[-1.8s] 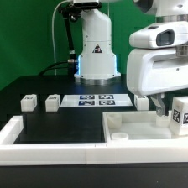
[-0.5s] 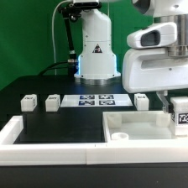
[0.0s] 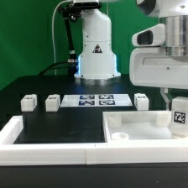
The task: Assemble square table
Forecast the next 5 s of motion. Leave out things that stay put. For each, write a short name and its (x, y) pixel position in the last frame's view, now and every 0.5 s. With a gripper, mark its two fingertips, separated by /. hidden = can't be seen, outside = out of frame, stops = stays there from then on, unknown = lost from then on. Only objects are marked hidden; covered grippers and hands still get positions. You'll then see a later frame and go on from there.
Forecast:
gripper: (175, 112)/outside (179, 111)/outside (170, 110)/outside (166, 111)/outside (169, 110)/outside (173, 109)/outside (178, 108)/outside (175, 108)/outside (179, 107)/outside (176, 106)/outside (168, 107)/outside

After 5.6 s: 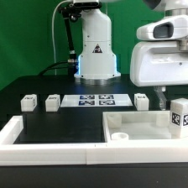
gripper: (170, 109)/outside (168, 110)/outside (176, 109)/outside (175, 109)/outside (175, 108)/outside (178, 107)/outside (177, 106)/outside (171, 106)/outside (170, 109)/outside (169, 110)/outside (175, 111)/outside

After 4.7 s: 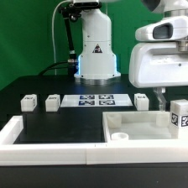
gripper: (169, 111)/outside (178, 110)/outside (176, 110)/outside (174, 109)/outside (175, 109)/(186, 112) (176, 108)/(186, 113) (173, 106)/outside (177, 101)/outside (178, 98)/outside (171, 93)/outside (163, 93)/outside

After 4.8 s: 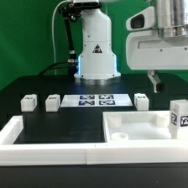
gripper: (163, 92)/outside (153, 95)/(186, 93) (147, 95)/(181, 93) (142, 96)/(173, 94) (138, 96)/(167, 94) (134, 96)/(161, 95) (132, 97)/(158, 96) (132, 97)/(156, 95) (131, 97)/(156, 96) (133, 97)/(157, 95) (134, 95)/(158, 93)

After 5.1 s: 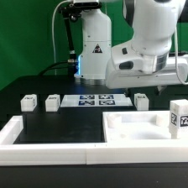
white table leg: (142, 102) (142, 102) (142, 102) (142, 102) (142, 102) (141, 102) (137, 94) (133, 84) (133, 77) (133, 71) (133, 71)
gripper: (133, 96)/(157, 93) (124, 96)/(147, 96) (126, 95)/(150, 96) (128, 100)/(151, 100) (129, 101)/(151, 102) (134, 102)/(144, 102) (132, 99)/(142, 99) (127, 80)/(137, 81) (126, 84)/(138, 84) (126, 68)/(139, 68) (124, 75)/(138, 74)

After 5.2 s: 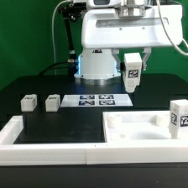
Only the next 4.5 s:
white table leg: (132, 72) (131, 72) (129, 75) (128, 80) (128, 84) (125, 87) (116, 90) (117, 93) (114, 100) (116, 104)
gripper: (124, 71)/(138, 70) (123, 70)/(137, 70) (117, 76)/(132, 76) (117, 75)/(132, 76) (118, 82)/(134, 83) (116, 83)/(131, 85) (105, 86)/(121, 87) (109, 87)/(125, 87) (105, 97)/(121, 97) (105, 101)/(121, 101)

